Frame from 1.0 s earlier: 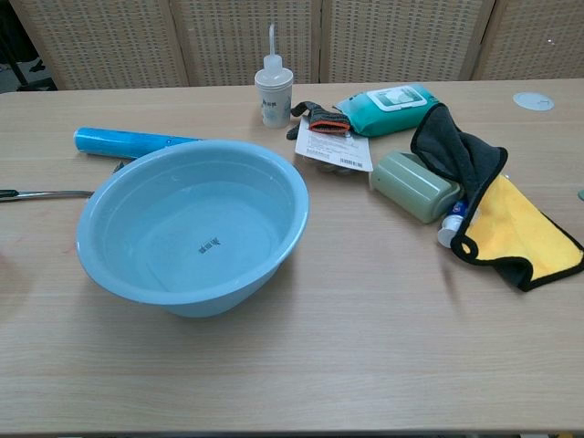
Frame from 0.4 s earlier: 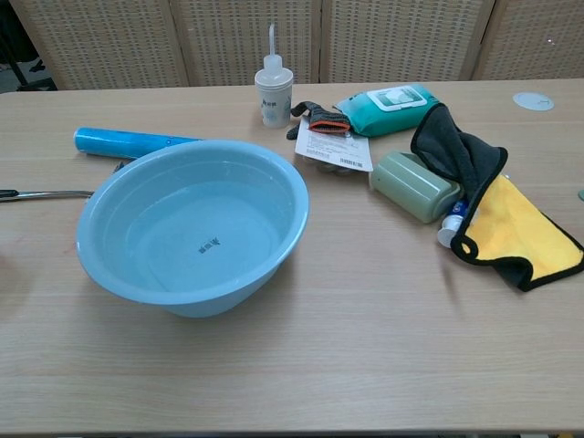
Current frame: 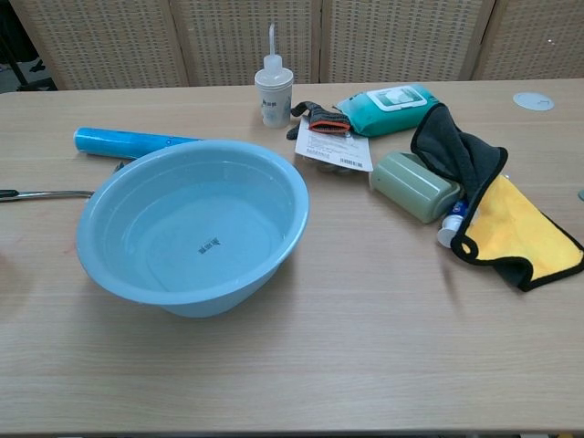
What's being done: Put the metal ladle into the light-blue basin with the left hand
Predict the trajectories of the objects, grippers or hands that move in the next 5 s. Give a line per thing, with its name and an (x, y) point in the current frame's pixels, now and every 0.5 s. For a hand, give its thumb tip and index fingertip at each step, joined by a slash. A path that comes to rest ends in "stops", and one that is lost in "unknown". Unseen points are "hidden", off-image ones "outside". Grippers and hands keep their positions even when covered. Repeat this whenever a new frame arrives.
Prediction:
metal ladle: (66, 193) (66, 193) (66, 193) (67, 192) (67, 188) (69, 182) (42, 159) (21, 134) (79, 127) (189, 167) (216, 213)
left robot hand: outside outside (15, 193)/(15, 170) (13, 194)/(20, 179) (8, 192)/(18, 177) (8, 172)/(14, 167) outside outside outside (129, 105)/(142, 97) (167, 146)/(180, 139)

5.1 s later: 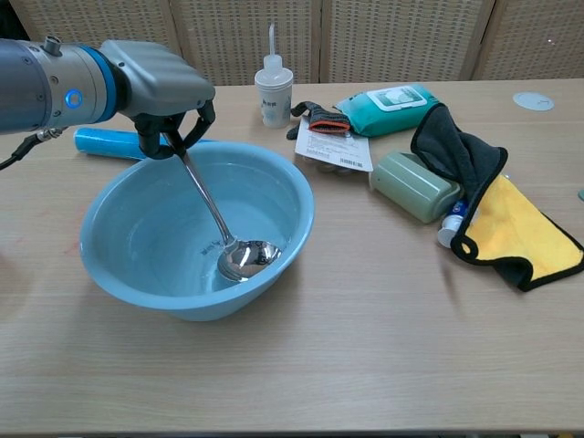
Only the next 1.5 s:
metal ladle: (219, 219) (223, 204) (226, 177) (179, 141)
left robot hand: (172, 151)/(185, 144) (171, 137)/(182, 131) (169, 107)/(181, 99) (119, 60)/(133, 52)

